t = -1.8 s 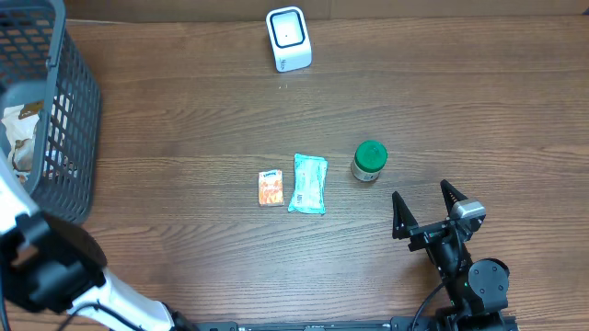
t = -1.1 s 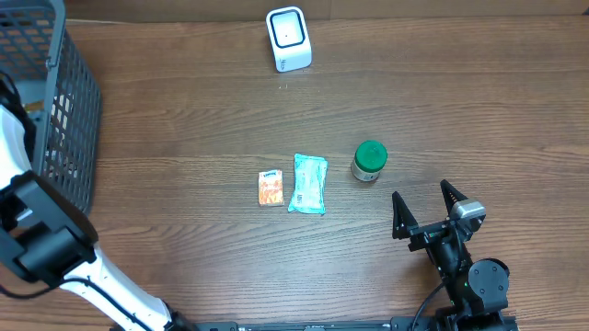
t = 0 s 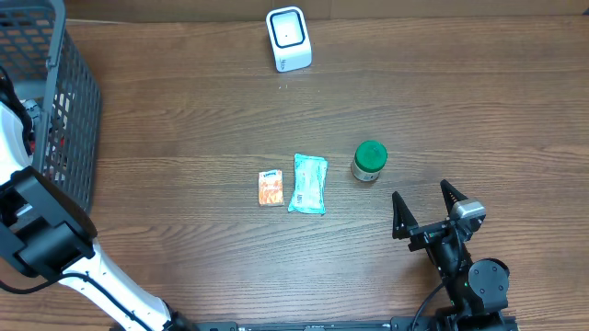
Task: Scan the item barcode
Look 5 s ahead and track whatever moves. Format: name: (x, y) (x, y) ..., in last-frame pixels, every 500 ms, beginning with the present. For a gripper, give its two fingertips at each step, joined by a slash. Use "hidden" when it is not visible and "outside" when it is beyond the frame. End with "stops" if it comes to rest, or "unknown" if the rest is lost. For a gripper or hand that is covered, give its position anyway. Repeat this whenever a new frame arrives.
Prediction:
beige and brown snack bag: (39, 141) (39, 141) (38, 138) (35, 129) (37, 130) (39, 131) (39, 131) (39, 129) (2, 83) (85, 78) (168, 147)
robot's left gripper: (6, 146)/(51, 124) (29, 150)/(61, 134) (44, 144)/(44, 144) outside outside (32, 148)/(76, 136) (56, 144)/(57, 143) (44, 134)/(45, 133) outside (99, 92)/(100, 91) (203, 163)/(204, 163)

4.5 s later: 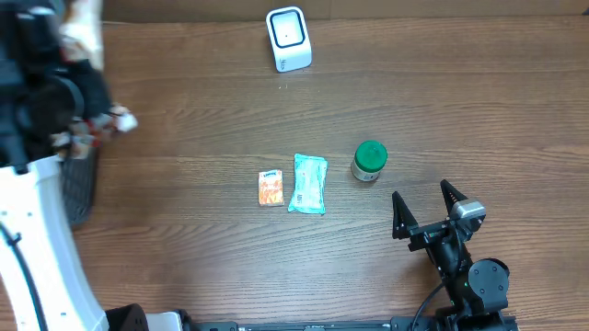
beige and brown snack bag: (85, 78) (168, 147) (217, 192) stops
robot's left gripper: (99, 92)/(100, 91) (203, 163)/(204, 163) (221, 193)/(224, 193) (200, 192)/(244, 192) (191, 165)/(236, 163) (181, 151)/(229, 149) stops
robot's right gripper: (399, 194)/(445, 183) (399, 194)/(445, 183) (399, 194)/(445, 183) (399, 194)/(445, 183) (399, 194)/(445, 183) (399, 194)/(445, 183) (399, 194)/(445, 183) (396, 195)/(442, 183) (386, 203)/(427, 187) (408, 196)/(456, 184) (388, 151)/(434, 148)

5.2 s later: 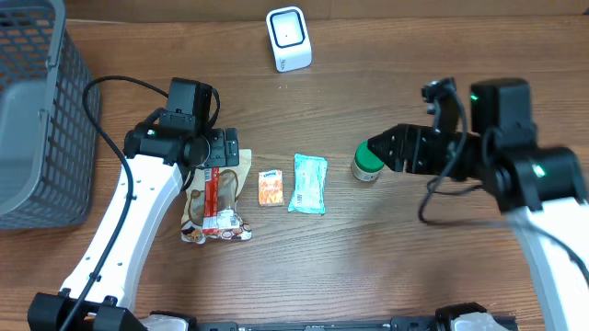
robot's right gripper: (373, 150)/(394, 151) (298, 178)/(314, 177) (267, 191)/(281, 188) (261, 191)/(274, 187) (263, 192)/(275, 189) (261, 195)/(273, 193) (253, 191)/(263, 190) (263, 192)/(274, 189) (264, 186)/(277, 183) (270, 188)/(280, 186) (269, 189)/(281, 186)

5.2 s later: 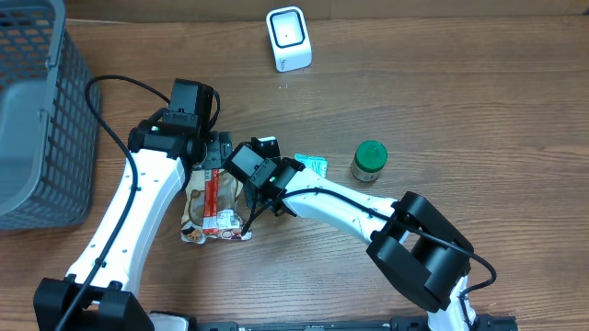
small orange tissue pack: hidden hidden hidden hidden hidden (271, 188) hidden hidden (276, 164) (268, 170) (270, 175)
robot's left gripper: (173, 154)/(220, 152) (161, 141)/(207, 131) (98, 151)/(127, 120) (112, 146)/(142, 116) stops
robot's right gripper: (268, 189)/(280, 186) (265, 190)/(286, 185) (263, 188)/(283, 183) (271, 191)/(281, 188) (267, 189)/(280, 185) (266, 184)/(279, 180) (268, 192)/(281, 188) (284, 179)/(284, 179) (269, 150)/(269, 150) (274, 169)/(274, 169) (276, 175)/(280, 176)

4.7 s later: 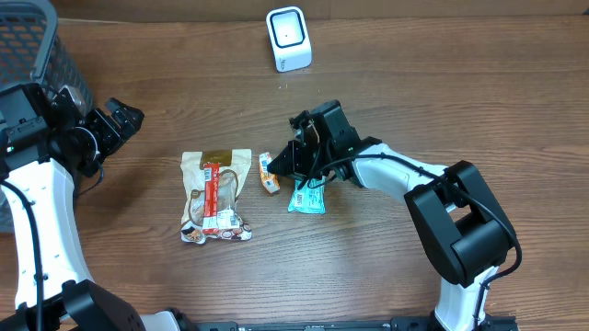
robot's right gripper: (274, 170)/(274, 170) (275, 175)/(282, 177) (281, 168)/(292, 170) (311, 157)/(328, 159) (388, 152)/(432, 167) (381, 142)/(423, 160) (382, 138)/(423, 156) (376, 152)/(418, 170) (377, 156)/(419, 174) (380, 154)/(423, 171) (381, 154)/(423, 171)

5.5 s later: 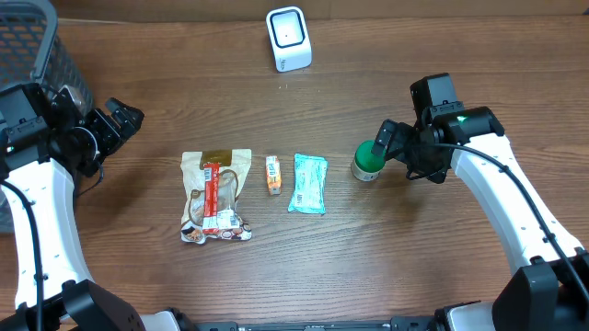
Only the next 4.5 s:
robot's right gripper: (380, 154)/(423, 169) (371, 163)/(413, 176) (363, 164)/(407, 172) (363, 159)/(406, 167) (360, 155)/(403, 157) (359, 164)/(400, 164) (363, 169)/(395, 169) (358, 160)/(398, 161) (358, 158)/(397, 158) (365, 168)/(396, 168)

